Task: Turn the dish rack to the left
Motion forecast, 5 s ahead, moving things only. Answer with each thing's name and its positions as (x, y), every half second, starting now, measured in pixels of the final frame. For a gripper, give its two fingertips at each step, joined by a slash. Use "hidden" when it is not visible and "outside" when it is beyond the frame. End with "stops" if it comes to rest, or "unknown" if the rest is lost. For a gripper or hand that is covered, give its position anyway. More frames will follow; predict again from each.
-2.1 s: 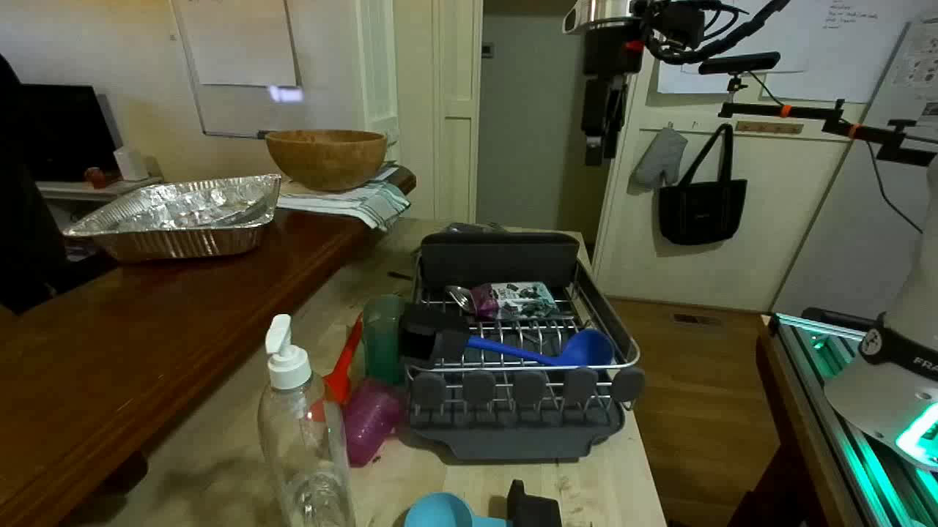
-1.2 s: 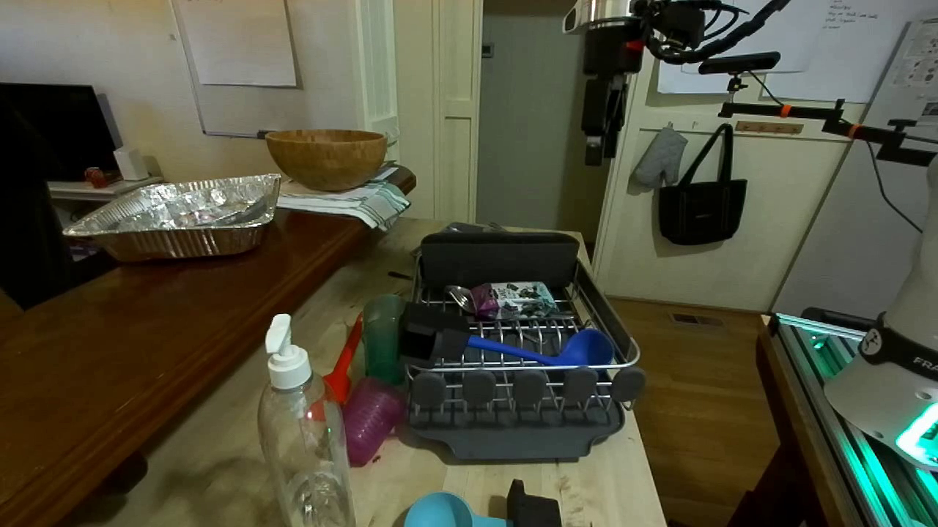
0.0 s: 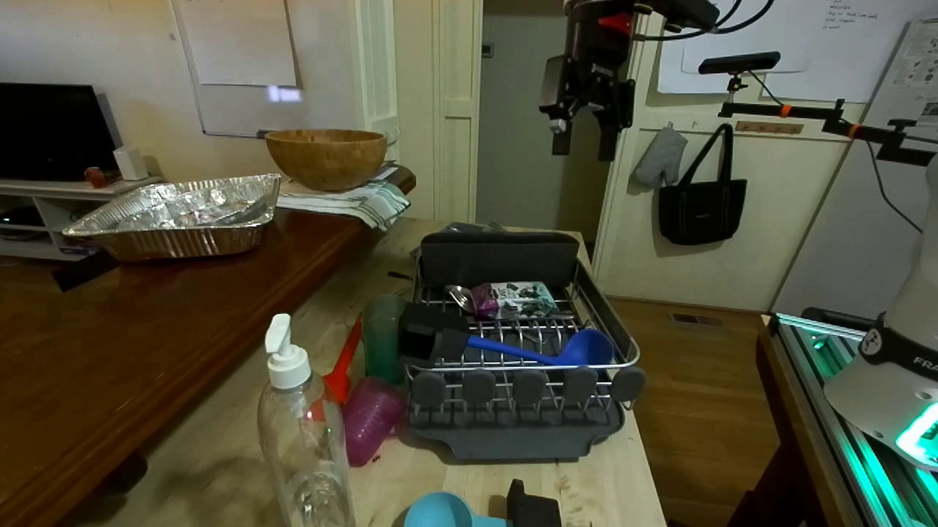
gripper: (604, 162)/(563, 158) (585, 178)/(524, 178) (590, 185)/(523, 190) (591, 184)/(523, 189) (590, 185)/(522, 191) (552, 229)/(489, 230) (538, 270)/(477, 272) (534, 277)/(472, 280) (533, 315)/(478, 324) (523, 337)/(472, 343) (518, 330)/(469, 335)

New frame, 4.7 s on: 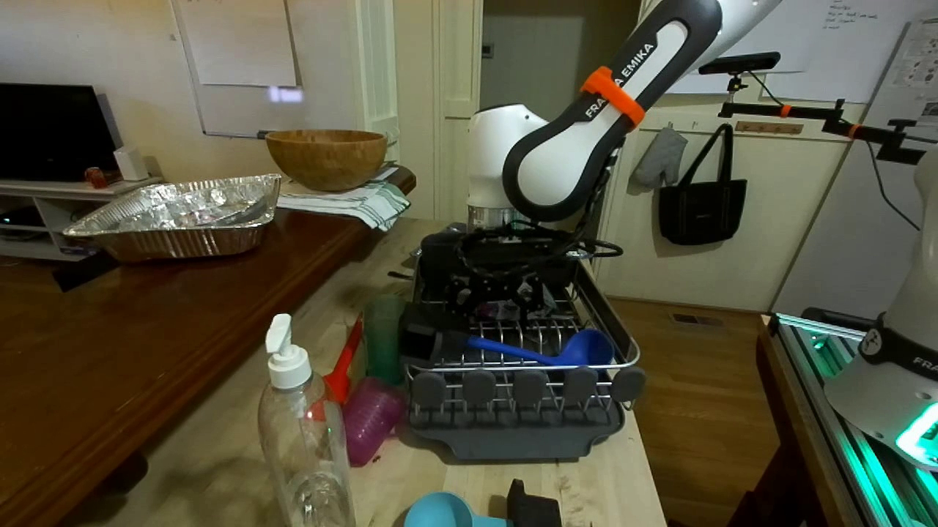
gray dish rack: (513, 344) (513, 344) (512, 345) (512, 347) (515, 345) (522, 334) (527, 318) (522, 310) (513, 311) (501, 310) (485, 310)
green plastic cup: (384, 340) (384, 340) (383, 340) (381, 340) (384, 338) (390, 338) (394, 338) (381, 339) (365, 341) (358, 340) (345, 344)
blue ladle: (554, 350) (554, 350) (554, 351) (554, 351) (557, 349) (566, 333) (570, 308) (558, 292) (552, 287) (548, 285) (538, 289)
purple and white snack packet: (513, 300) (513, 300) (511, 301) (509, 303) (510, 302) (512, 296) (511, 288) (497, 284) (478, 283) (457, 281) (439, 282)
black plastic utensil: (434, 335) (434, 335) (434, 337) (434, 338) (438, 337) (452, 324) (461, 302) (451, 289) (447, 294) (455, 305) (465, 316)
gripper: (521, 331)/(470, 336) (519, 331)/(469, 336) (517, 337)/(479, 343) (515, 348)/(483, 351) (516, 347)/(484, 351) (526, 334)/(496, 342) (527, 314)/(499, 322) (519, 303)/(491, 313) (515, 310)/(488, 322) (504, 302)/(482, 318) (495, 305)/(477, 322)

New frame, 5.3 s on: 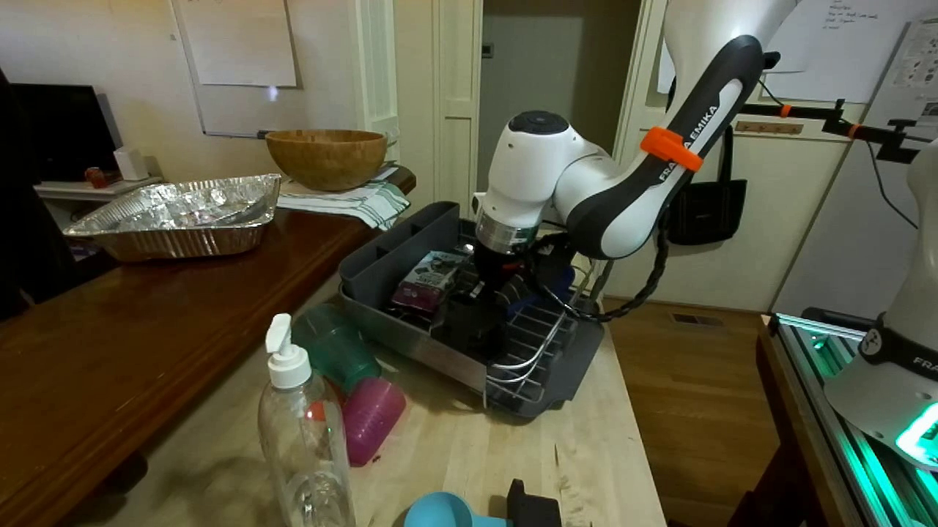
gray dish rack: (475, 310) (465, 312) (459, 314) (453, 316) (447, 318) (440, 316) (438, 315) (437, 315) (431, 316) (424, 320) (422, 321)
green plastic cup: (336, 347) (334, 348) (308, 378) (279, 409) (251, 441) (257, 423) stops
purple plastic cup: (368, 422) (368, 422) (365, 427) (361, 432) (358, 438) (365, 427) stops
blue ladle: (532, 291) (525, 294) (520, 295) (514, 295) (509, 296) (503, 294) (501, 293) (500, 293) (495, 294) (487, 295) (485, 296)
purple and white snack packet: (428, 283) (424, 285) (418, 291) (411, 297) (405, 303) (399, 303) (397, 302) (395, 303) (385, 306) stops
gripper: (485, 306)/(471, 324) (480, 311)/(467, 328) (479, 312)/(467, 330) (471, 315)/(463, 336) (462, 315)/(455, 335) (455, 315)/(449, 335) (453, 314)/(447, 334) (452, 314)/(446, 334) (445, 314)/(441, 335) (437, 321)/(432, 341) (431, 314)/(425, 339)

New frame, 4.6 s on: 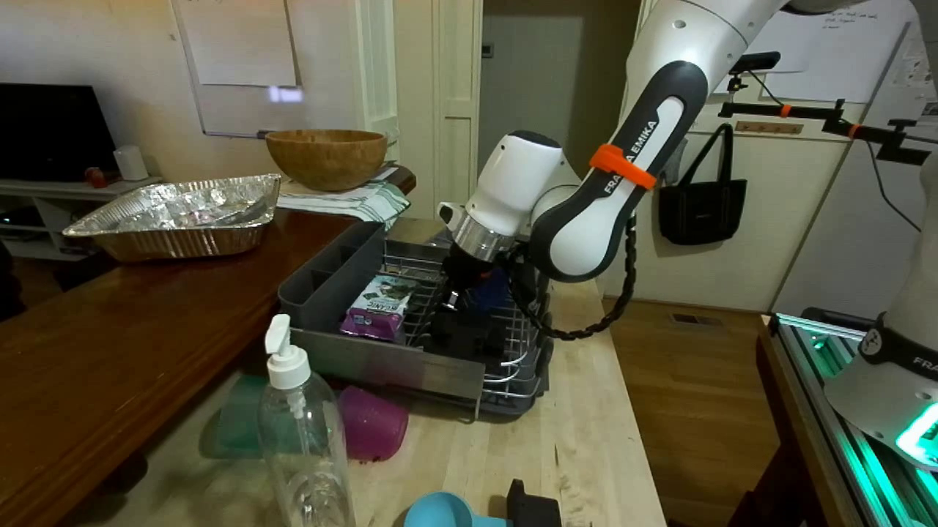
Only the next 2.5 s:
gripper: (435, 321)/(429, 340) (428, 311)/(421, 340) (432, 302)/(424, 332) (450, 298)/(441, 325) (462, 274)/(452, 298) (481, 249)/(468, 271)

